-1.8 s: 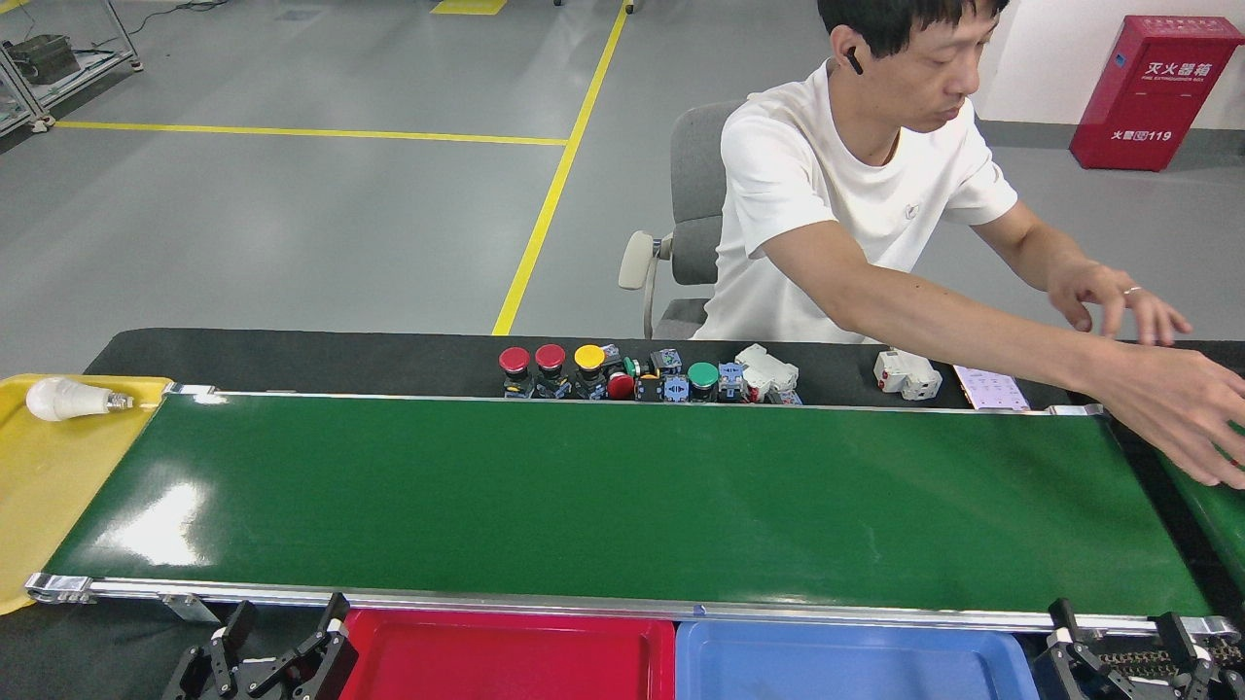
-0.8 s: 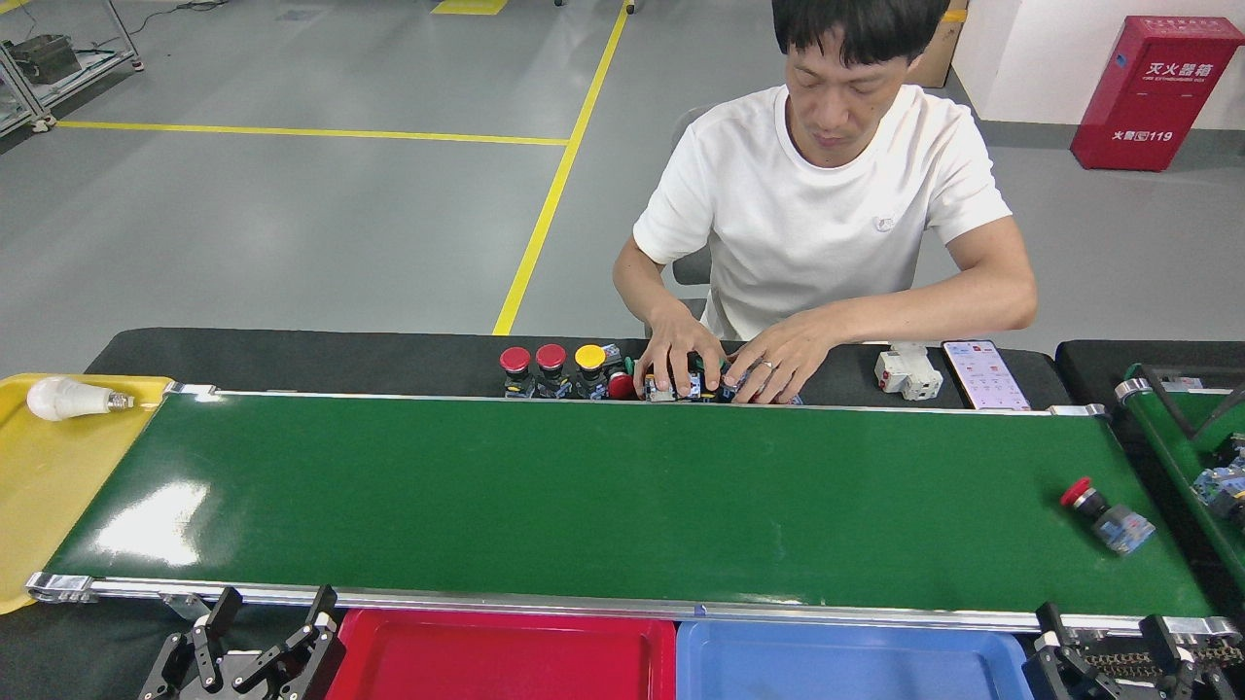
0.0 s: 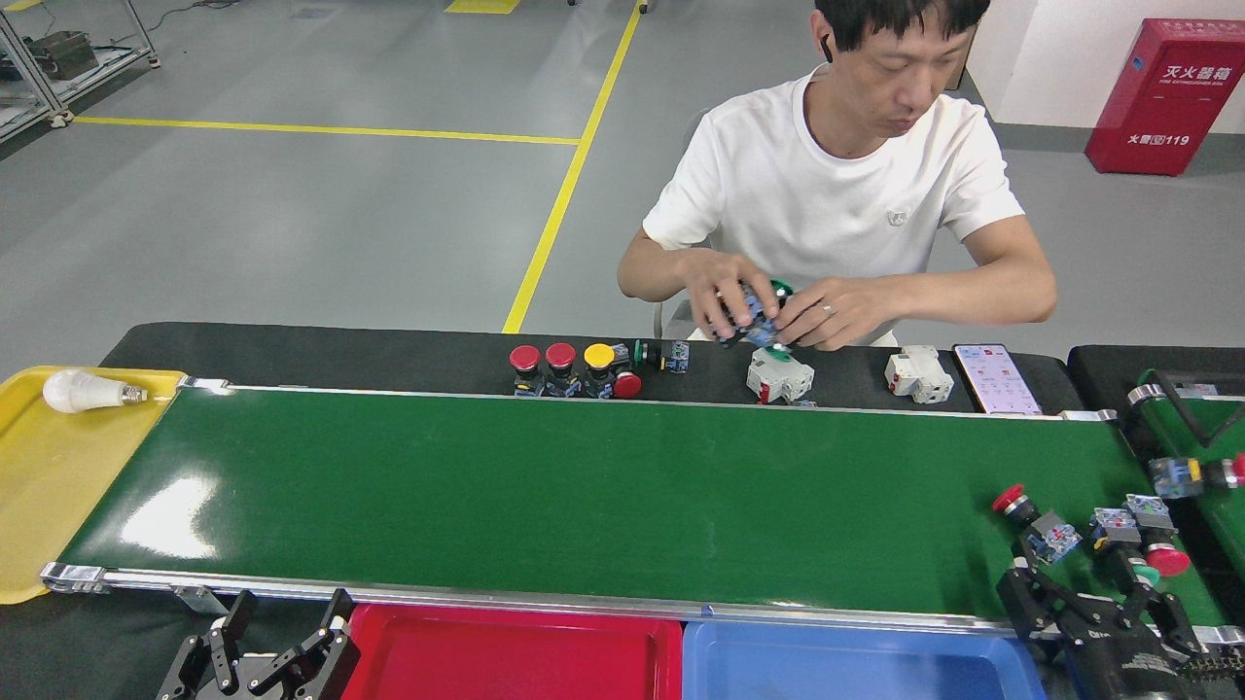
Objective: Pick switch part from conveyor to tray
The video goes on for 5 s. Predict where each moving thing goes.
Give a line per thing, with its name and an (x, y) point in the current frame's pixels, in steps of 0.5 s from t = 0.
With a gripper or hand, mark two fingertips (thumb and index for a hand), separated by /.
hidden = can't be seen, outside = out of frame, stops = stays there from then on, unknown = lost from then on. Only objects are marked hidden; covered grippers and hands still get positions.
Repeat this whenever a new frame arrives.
red push-button switch: (1037, 525) (981, 517) (877, 535) (782, 568) hidden hidden hidden hidden hidden hidden hidden
green push-button switch: (1122, 546) (1075, 538) (1034, 538) (992, 540) (943, 536) (881, 527) (835, 526) (794, 515) (758, 507) (722, 521) (619, 635)
red push-button switch: (1157, 533) (1112, 533) (1070, 533) (1029, 535) (979, 531) (916, 522) (870, 520) (829, 513) (792, 505) (757, 513) (655, 618)
red push-button switch: (1198, 474) (1036, 449) (997, 451) (962, 452) (918, 450) (859, 442) (816, 439) (780, 438) (740, 437) (699, 436) (654, 434)
yellow push-button switch: (739, 317) hidden hidden (1181, 502) (1113, 511) (1048, 499) (1005, 497) (965, 498) (922, 497) (877, 495) (828, 490)
green push-button switch: (766, 311) hidden hidden hidden (1184, 484) (1092, 491) (1053, 487) (1014, 485) (970, 483) (926, 480) (876, 476)
green push-button switch: (765, 336) hidden hidden hidden hidden (1176, 569) hidden hidden hidden hidden hidden
green push-button switch: hidden hidden hidden hidden hidden (1191, 480) (1124, 483) (1025, 451) (963, 435) (921, 436) (874, 432)
green push-button switch: (661, 356) (663, 356) (664, 356) (669, 356) (674, 354) (675, 343) (681, 340) (739, 354) (770, 358) (915, 381) (982, 445)
red push-button switch: (525, 371) (527, 371) (529, 371) (536, 371) (542, 378) (535, 388) (534, 389) (542, 388) (683, 382) (907, 409) (996, 476)
red push-button switch: (562, 369) (564, 369) (565, 369) (571, 369) (576, 370) (576, 373) (583, 373) (569, 375) (620, 380) (651, 383) (649, 382)
yellow push-button switch: (599, 369) (601, 369) (603, 369) (609, 369) (617, 366) (620, 364) (625, 363) (600, 364) (648, 364) (684, 372) (684, 380)
red push-button switch: (624, 373) (626, 373) (628, 373) (635, 374) (643, 370) (641, 362) (642, 364) (616, 374) (656, 378) (679, 377) (676, 378)
white circuit breaker: (780, 377) (780, 375) (782, 376) (788, 377) (787, 374) (781, 363) (825, 373) (856, 383) (858, 384) (854, 384) (846, 382)
hand on the left: (772, 311)/(747, 323) (1235, 390)/(1243, 426) (1101, 380)/(1102, 427) (803, 353)/(781, 374) (640, 343)/(604, 359) (643, 340)/(619, 363) (647, 344)/(623, 372) (624, 355)/(589, 384) (669, 362)/(644, 393) (699, 359)/(684, 395) (695, 363)/(686, 397)
hand on the right: (786, 301)/(774, 327) (1239, 373)/(1243, 389) outside (988, 394)/(1014, 419) (772, 360)/(771, 382) (766, 349)/(761, 371) (698, 333)/(698, 350) (727, 342)/(728, 365) (762, 352)/(758, 373) (896, 379)/(914, 406) (917, 383)/(939, 406)
robot's left gripper: (256, 598)/(343, 597) (257, 598)/(344, 597) (257, 598)/(344, 597) (271, 596)/(356, 597) (284, 593)/(369, 595) (261, 598)/(348, 597) (267, 595)/(353, 595) (282, 594)/(367, 595) (282, 593)/(367, 595) (283, 593)/(368, 594) (409, 479)/(487, 503)
robot's right gripper: (1119, 559)/(1029, 546) (982, 511)/(974, 510) (939, 508)/(938, 508) (718, 627)/(672, 670) (750, 564)/(687, 614) (1035, 542)/(943, 541) (1059, 606)/(964, 603) (888, 540)/(802, 543) (813, 502)/(735, 506) (760, 488)/(740, 489) (665, 631)/(603, 686)

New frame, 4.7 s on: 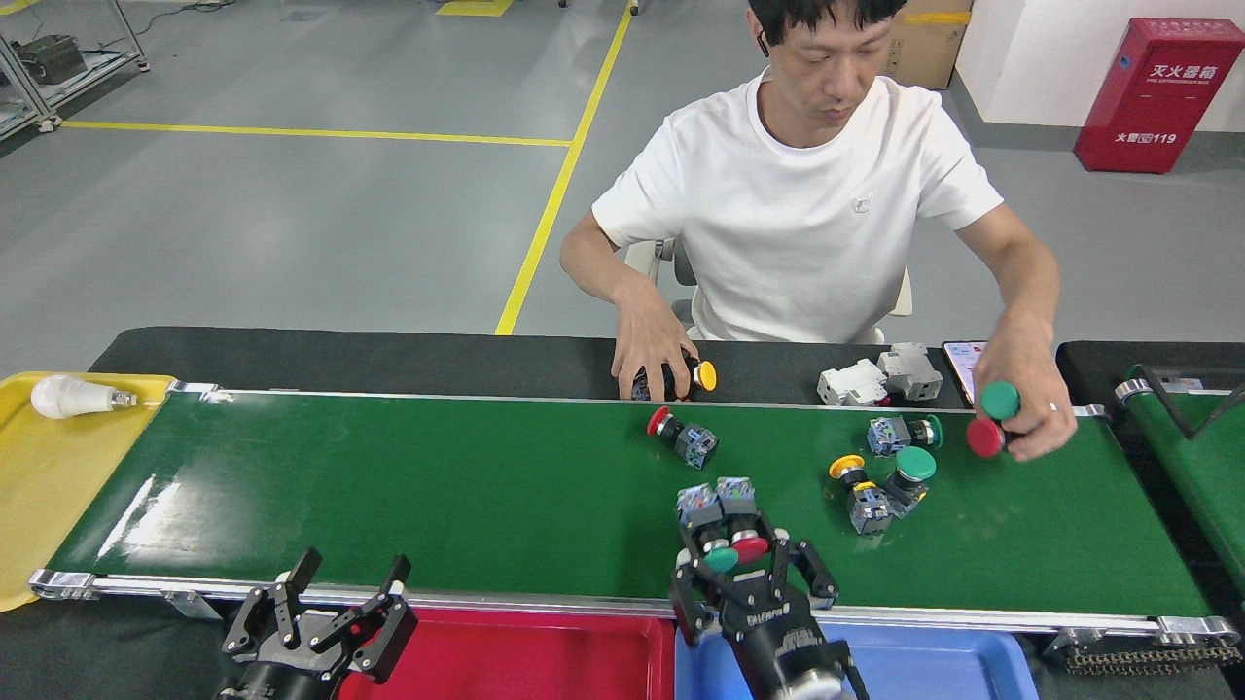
green push-button switch: (706, 529) (566, 698) hidden hidden hidden hidden hidden hidden hidden hidden hidden
red push-button switch: (743, 519) (601, 679) (581, 690) (569, 694) (568, 693) (573, 691) (578, 690) (583, 691) (584, 693) (579, 696) (575, 698)
red push-button switch: (683, 436) (635, 434) (587, 434) (541, 435) (511, 433) (512, 433) (492, 461) (442, 587) (428, 673) (431, 685) (423, 689)
yellow push-button switch: (860, 494) (808, 488) (756, 485) (704, 484) (656, 484) (618, 483) (584, 482) (552, 482) (514, 482) (471, 482) (422, 483)
green push-button switch: (908, 478) (854, 474) (801, 472) (747, 469) (698, 469) (658, 469) (623, 469) (590, 469) (551, 469) (508, 469) (459, 469)
green push-button switch: (905, 436) (855, 430) (805, 426) (755, 423) (711, 422) (677, 422) (645, 422) (617, 422) (583, 422) (542, 422) (498, 424)
green push-button switch: (1004, 397) (967, 474) (915, 470) (863, 466) (815, 464) (773, 462) (737, 455) (707, 452) (671, 453) (629, 453) (582, 451)
red push-button switch: (996, 428) (994, 505) (940, 500) (885, 496) (836, 494) (794, 492) (765, 483) (745, 472) (682, 557) (610, 646) (602, 656)
red push-button switch: (650, 383) (647, 380) (637, 356) (735, 310) (950, 396) (1018, 469) (984, 472) (956, 477) (922, 481) (878, 480) (829, 476)
yellow push-button switch: (683, 377) (689, 380) (833, 341) (956, 401) (974, 455) (936, 457) (903, 460) (873, 464) (838, 467) (796, 466) (747, 462)
red push-button switch: (675, 377) (681, 379) (836, 370) (947, 437) (951, 489) (911, 492) (874, 495) (843, 498) (807, 501) (763, 499) (714, 497)
red push-button switch: (663, 385) (670, 385) (820, 374) (922, 411) (921, 438) (885, 439) (852, 441) (824, 444) (790, 446) (747, 446) (700, 443)
white circuit breaker: (852, 383) (842, 381) (831, 381) (820, 380) (817, 377) (858, 368) (987, 447) (1044, 509) (1008, 513) (962, 511) (910, 506)
white circuit breaker: (908, 371) (897, 369) (887, 368) (878, 365) (872, 362) (908, 356) (973, 339) (1072, 410) (1102, 484) (1067, 501) (1024, 496)
smartphone: (984, 375) (974, 371) (962, 367) (949, 363) (943, 362) (952, 364) (963, 369) (974, 374) (981, 375) (979, 374) (968, 370)
hand on the left: (696, 358)/(683, 395) (699, 365)/(693, 398) (852, 349)/(853, 385) (954, 371)/(953, 403) (886, 372)/(882, 396) (911, 352)/(901, 373) (1048, 388)/(1041, 417) (996, 363)/(997, 392) (874, 327)/(875, 354) (805, 331)/(805, 354) (783, 334)/(785, 354)
hand on the right: (978, 395)/(1012, 428) (874, 374)/(890, 392) (701, 338)/(715, 364) (713, 293)/(713, 317) (890, 350)/(914, 375) (913, 347)/(943, 379) (930, 316)/(954, 335) (1032, 395)/(1065, 420) (1116, 545)/(1164, 599) outside (1043, 605)/(1120, 637)
robot's left gripper: (320, 554)/(402, 561) (446, 452)/(519, 475) (476, 459)/(545, 481) (490, 433)/(558, 451) (482, 422)/(549, 435) (506, 424)/(524, 428) (505, 438)/(508, 438) (438, 602)/(443, 604) (376, 641)/(454, 675) (314, 567)/(399, 573) (371, 500)/(448, 505)
robot's right gripper: (731, 517)/(711, 521) (634, 662)/outside (755, 570)/(683, 613) (978, 577)/(886, 573) (921, 545)/(833, 549) (819, 493)/(739, 497) (786, 488)/(738, 487) (742, 481)/(731, 482) (702, 564)/(690, 569) (639, 640)/outside (725, 543)/(660, 593)

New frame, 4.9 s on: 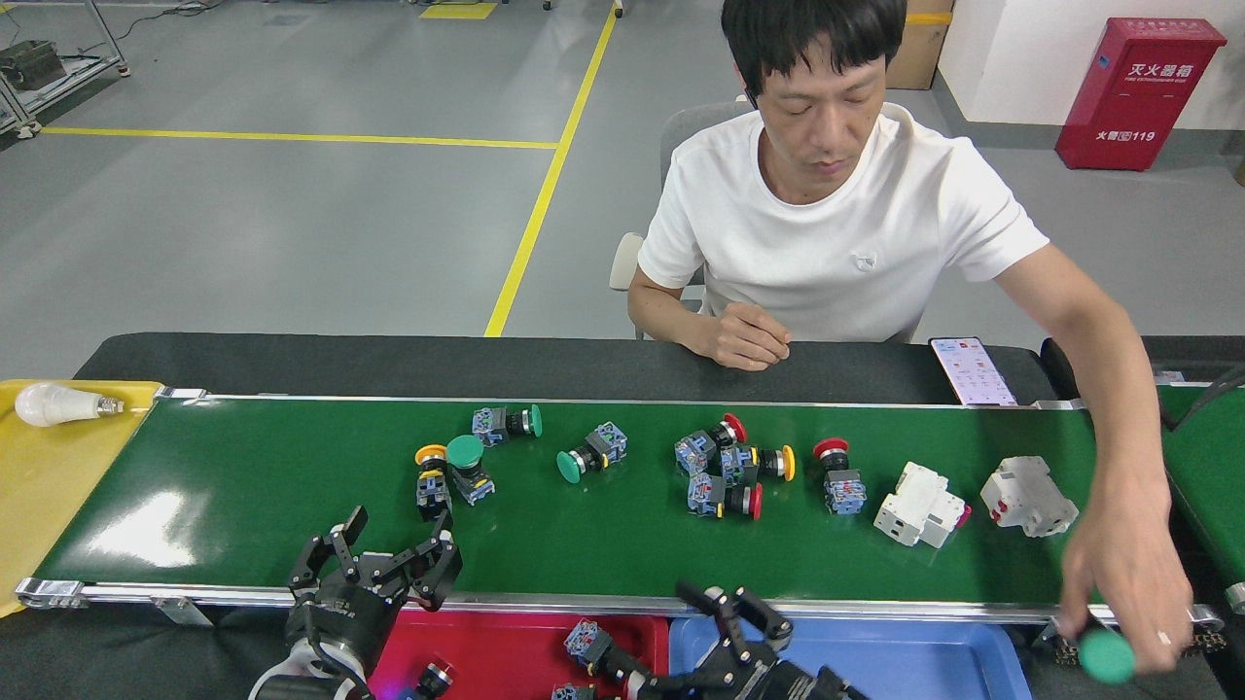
yellow push-button switch: (432, 482) (384, 484) (352, 486) (363, 527) (431, 592) (492, 646) (489, 649) (478, 653) stops
green push-button switch: (469, 469) (417, 472) (361, 473) (357, 538) (434, 619) (507, 682) stops
green push-button switch: (1107, 644) (966, 505) (917, 485) (888, 489) (860, 493) (830, 495) (785, 493) (728, 489) (677, 488) (636, 487) (602, 486)
green push-button switch: (508, 424) (458, 426) (410, 427) (381, 426) (360, 419) (337, 412) (297, 414) (242, 420) (191, 425) (157, 423) (126, 422)
green push-button switch: (591, 451) (543, 453) (494, 455) (462, 453) (438, 448) (412, 443) (371, 443) (316, 448) (264, 453) (227, 452) (201, 447)
red push-button switch: (838, 476) (789, 473) (736, 471) (703, 472) (675, 473) (645, 472) (603, 471) (548, 471) (497, 473) (461, 473) (437, 471)
yellow push-button switch: (757, 463) (707, 461) (656, 459) (623, 461) (595, 459) (566, 457) (525, 456) (471, 458) (425, 456) (400, 448) (379, 441)
red push-button switch: (724, 498) (672, 496) (620, 496) (586, 496) (558, 493) (529, 490) (486, 491) (430, 493) (391, 488) (382, 484) (383, 526)
red push-button switch: (710, 443) (660, 442) (610, 441) (580, 441) (555, 438) (527, 436) (486, 436) (431, 438) (379, 441) (341, 442) (313, 439)
white circuit breaker: (920, 507) (869, 502) (814, 498) (779, 501) (744, 495) (707, 488) (690, 513) (810, 608) (934, 667) (923, 675) (927, 679)
white circuit breaker: (1027, 496) (1013, 498) (979, 483) (951, 487) (924, 493) (894, 497) (849, 494) (791, 489) (736, 487) (695, 486) (662, 486)
smartphone: (971, 371) (959, 366) (946, 362) (958, 367) (979, 375) (992, 381) (974, 379) (958, 371) (947, 367) (948, 367) (958, 370)
hand on the left: (786, 334)/(788, 354) (772, 333)/(774, 352) (762, 310)/(766, 330) (849, 330)/(851, 349) (946, 343)/(938, 365) (1008, 350)/(995, 374) (959, 352)/(959, 375) (928, 353)/(934, 379) (915, 349)/(926, 377) stops
hand on the right: (1068, 632)/(1150, 665) (943, 498)/(999, 524) (782, 317)/(788, 338) outside outside (887, 344)/(914, 350) outside outside outside outside outside
robot's left gripper: (369, 511)/(447, 517) (372, 495)/(447, 498) (359, 471)/(387, 470) (377, 503)/(385, 504) (447, 640)/(501, 675) (351, 606)/(429, 625) (289, 550)/(371, 550) (359, 528)/(436, 534) (364, 486)/(439, 487) (383, 463)/(413, 464) (392, 487)/(400, 488)
robot's right gripper: (687, 583)/(625, 644) (898, 491)/(819, 499) (967, 580)/(881, 580) (857, 510)/(778, 526) (797, 513)/(739, 537) (742, 490)/(714, 504) (687, 492)/(675, 501) (840, 612)/(829, 624) (1012, 670)/outside (968, 585)/(908, 611) (972, 516)/(889, 513)

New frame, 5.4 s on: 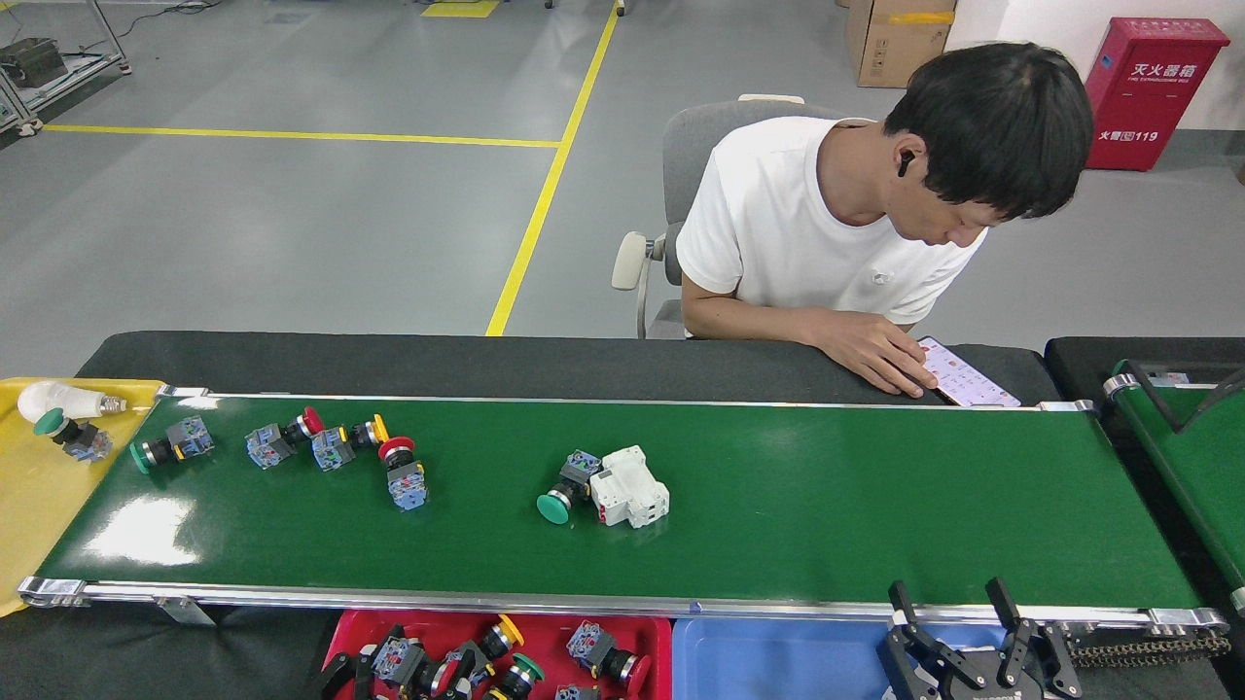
red push-button switch: (412, 673) (414, 671) (390, 684) (354, 694) (339, 698) (346, 697) (356, 693) (366, 691) (370, 692) (364, 693) (355, 694)
yellow push-button switch: (482, 653) (482, 653) (456, 663) (418, 677) (405, 682) (413, 681) (433, 676) (444, 673) (442, 673) (435, 675) (425, 678)
green push-button switch: (514, 686) (515, 686) (491, 692) (459, 698) (446, 698) (454, 698) (468, 697) (475, 696) (472, 696) (465, 697) (454, 698)
green push-button switch: (570, 486) (533, 486) (457, 494) (367, 511) (297, 530) (263, 529) (236, 524) (200, 523) (153, 528) (93, 537) (24, 548)
green push-button switch: (72, 436) (57, 449) (9, 478) hidden hidden hidden hidden hidden hidden hidden hidden
green push-button switch: (171, 445) (142, 442) (41, 489) hidden hidden hidden hidden hidden hidden hidden hidden
red push-button switch: (609, 657) (611, 657) (584, 661) (550, 665) (536, 667) (544, 668) (556, 667) (562, 665) (561, 665) (553, 666) (541, 667)
red push-button switch: (403, 473) (368, 471) (288, 488) (190, 519) (113, 541) (171, 608) (288, 659) (364, 678) (374, 679) (367, 681) (356, 686)
yellow push-button switch: (350, 441) (317, 440) (235, 458) (134, 494) (66, 518) (34, 514) (13, 498) (5, 498) (5, 507) hidden hidden
red push-button switch: (399, 663) (354, 670) (324, 690) hidden hidden hidden hidden hidden hidden hidden hidden
red push-button switch: (284, 437) (251, 436) (169, 458) (62, 498) (3, 513) hidden (19, 476) (21, 474) (20, 475) (11, 480) (0, 486)
white circuit breaker: (922, 688) (924, 688) (907, 673) (869, 653) (851, 640) (861, 648) (879, 656) (887, 659) (884, 658) (874, 654) (860, 648)
white circuit breaker: (628, 488) (591, 486) (515, 492) (428, 506) (359, 520) (325, 523) (298, 518) (261, 517) (213, 522) (161, 524) (106, 521)
smartphone: (963, 373) (968, 375) (923, 362) (866, 346) (836, 341) (850, 343) (871, 349) (881, 352) (878, 351) (865, 347) (847, 342)
hand on the left: (924, 354)/(936, 383) (930, 358)/(941, 387) (890, 348)/(900, 374) (834, 336)/(844, 360) (805, 333)/(816, 354) (859, 348)/(848, 367) (824, 248)/(820, 236) (786, 177)/(791, 146) (780, 176)/(783, 145) (763, 186)/(769, 161) (740, 202)/(750, 187)
robot's left gripper: (412, 631)/(466, 651) (326, 628)/(407, 641) (232, 560)/(316, 550) (141, 553)/(228, 533) (120, 542)/(124, 541) (170, 566)/(174, 565) (332, 677)/(352, 683) (291, 674)/(376, 698) (140, 660)/(233, 644) (100, 579)/(193, 556) (67, 538)/(157, 510)
robot's right gripper: (992, 582)/(901, 583) (1028, 589)/(933, 589) (1012, 549)/(920, 549) (973, 522)/(886, 525) (953, 518)/(867, 529) (979, 538)/(892, 548) (995, 538)/(907, 545) (996, 542)/(907, 549) (1017, 542)/(926, 546) (1036, 551)/(945, 552) (1033, 551)/(942, 552)

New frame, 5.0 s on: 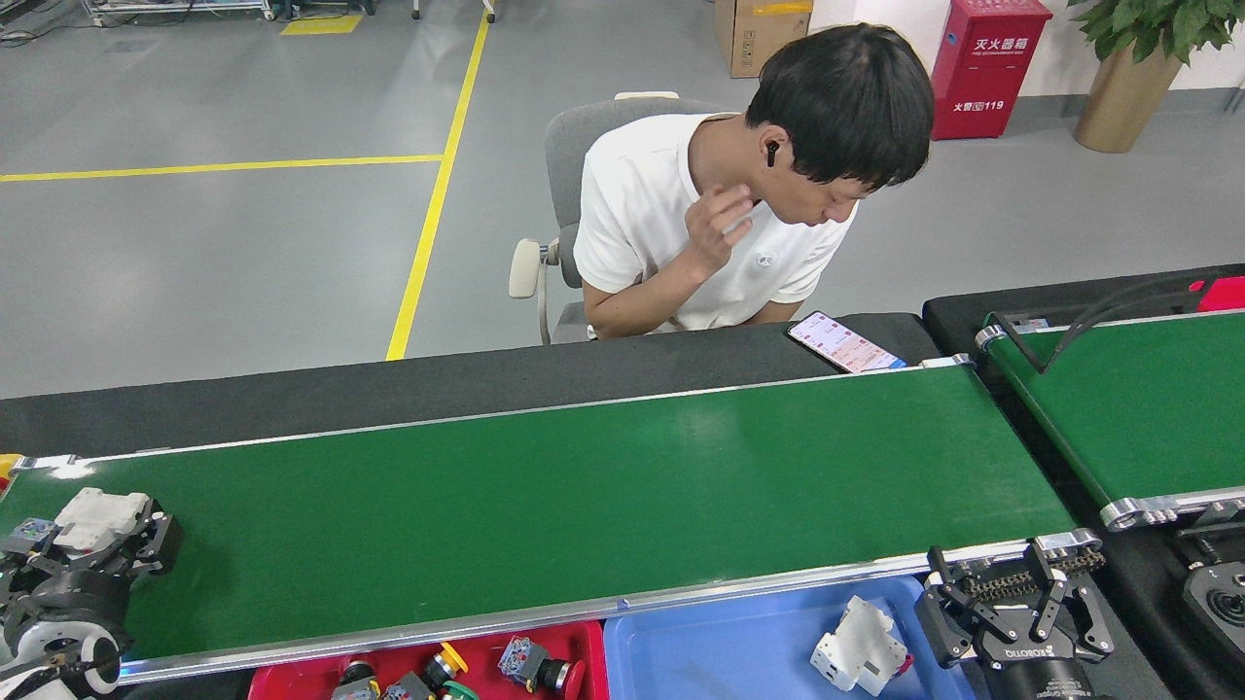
red push-button switch: (354, 694) (354, 694) (358, 693) (363, 692) (360, 694) (365, 693) (380, 688) (403, 681) (423, 674) stops
yellow push-button switch: (424, 679) (422, 679) (426, 678) (431, 677) (429, 678) (433, 677) (449, 672) (472, 664) (492, 656) stops
green push-button switch: (453, 698) (451, 698) (457, 698) (462, 698) (460, 698) (464, 698) (477, 697) (495, 692) (512, 688) stops
green push-button switch: (21, 548) hidden hidden hidden hidden hidden (4, 529) (23, 519) (48, 507) (66, 498) (66, 498)
red push-button switch: (541, 667) (540, 667) (545, 667) (549, 667) (547, 669) (551, 667) (566, 664) (587, 660) (607, 657) stops
red push-button switch: (356, 686) (355, 686) (360, 684) (365, 682) (362, 684) (366, 683) (382, 678) (405, 670) (427, 662) stops
yellow push-button switch: hidden hidden hidden hidden hidden hidden (8, 506) (36, 490) (70, 471) (90, 459) (90, 459)
red push-button switch: (0, 486) hidden (2, 480) (3, 480) (0, 484) (5, 481) (25, 470) (68, 448) (110, 427) (126, 418) (126, 418)
white circuit breaker: (860, 647) (857, 644) (864, 648) (870, 651) (868, 650) (872, 651) (890, 657) (912, 668) (933, 678) (945, 684) (945, 684)
white circuit breaker: (103, 521) (118, 504) (203, 536) (431, 604) (706, 672) (750, 693) (768, 698) hidden hidden hidden hidden
smartphone: (846, 342) (841, 342) (852, 344) (861, 346) (857, 344) (862, 346) (884, 351) (921, 361) (955, 371) (968, 375) (967, 375)
hand on the left: (739, 202)/(749, 189) (802, 303)/(812, 326) (837, 325)/(846, 343) (844, 326)/(854, 345) (829, 331)/(839, 354) (833, 331)/(845, 354) (855, 335)/(865, 360) (891, 344)/(901, 370) (924, 353)/(932, 380) (899, 348)/(901, 371) (729, 309)/(722, 325)
robot's left gripper: (66, 538)/(156, 509) (111, 512)/(120, 509) (189, 519)/(197, 518) (408, 609)/(414, 614) (706, 686)/outside (692, 660)/outside (363, 581)/(432, 616) (214, 599)/(298, 605) (193, 618)/(286, 618) (280, 599)/(370, 598) (278, 600)/(368, 600)
robot's right gripper: (1032, 551)/(942, 552) (1022, 549)/(933, 554) (1022, 562)/(932, 566) (1047, 566)/(955, 567) (1066, 567)/(972, 566) (1065, 564)/(972, 563) (1021, 544)/(936, 548) (1067, 570)/(978, 569) (1134, 604)/(1042, 596) (1120, 631)/(1030, 620) (1112, 600)/(1021, 603)

